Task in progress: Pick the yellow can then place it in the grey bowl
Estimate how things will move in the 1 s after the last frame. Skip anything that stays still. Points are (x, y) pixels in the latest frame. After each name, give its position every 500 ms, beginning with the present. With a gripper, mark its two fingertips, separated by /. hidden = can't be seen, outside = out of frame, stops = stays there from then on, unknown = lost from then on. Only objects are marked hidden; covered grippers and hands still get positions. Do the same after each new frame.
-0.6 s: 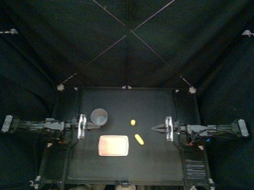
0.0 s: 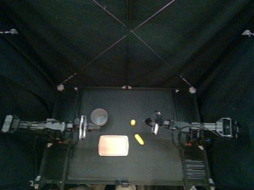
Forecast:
right gripper: (144, 122)/(145, 120) (137, 125)/(140, 118) (133, 126)/(136, 119)

